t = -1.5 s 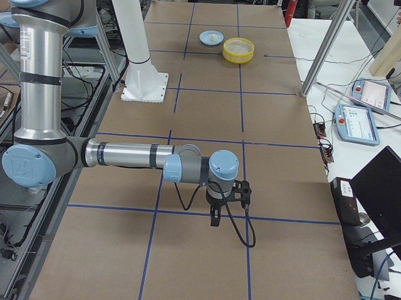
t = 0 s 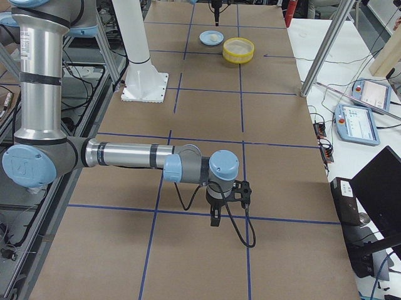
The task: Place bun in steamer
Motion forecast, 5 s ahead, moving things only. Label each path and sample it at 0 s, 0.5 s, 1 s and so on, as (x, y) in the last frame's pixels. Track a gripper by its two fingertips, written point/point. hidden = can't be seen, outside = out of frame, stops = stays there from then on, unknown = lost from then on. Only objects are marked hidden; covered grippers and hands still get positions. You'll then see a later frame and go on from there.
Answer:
white bun: (214, 37) (214, 37) (214, 37) (214, 37) (214, 37) (214, 37) (214, 37) (214, 36) (216, 30) (217, 23) (229, 21)
right gripper: (217, 26)/(217, 22) (215, 32)/(215, 29) (214, 36)/(214, 33) (213, 38)/(213, 35) (212, 40)/(212, 36) (212, 40)/(212, 37) (212, 40)/(212, 37) (213, 38)/(213, 35) (214, 31)/(214, 29) (215, 25)/(215, 23) (226, 22)/(227, 20)

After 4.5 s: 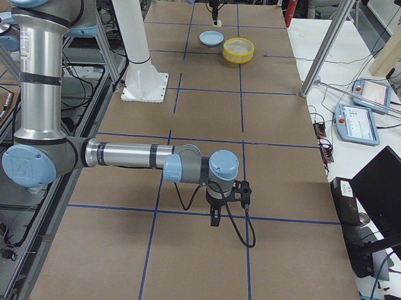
white bun: (217, 23) (229, 21) (236, 26) (239, 38) (239, 43) (239, 46) (238, 48) stops
right gripper: (216, 25)/(216, 22) (227, 22)/(228, 20) (234, 27)/(235, 25) (237, 39)/(238, 37) (238, 40)/(238, 37) (237, 38)/(237, 35) (237, 35)/(237, 32) (239, 19)/(239, 16) outside outside outside

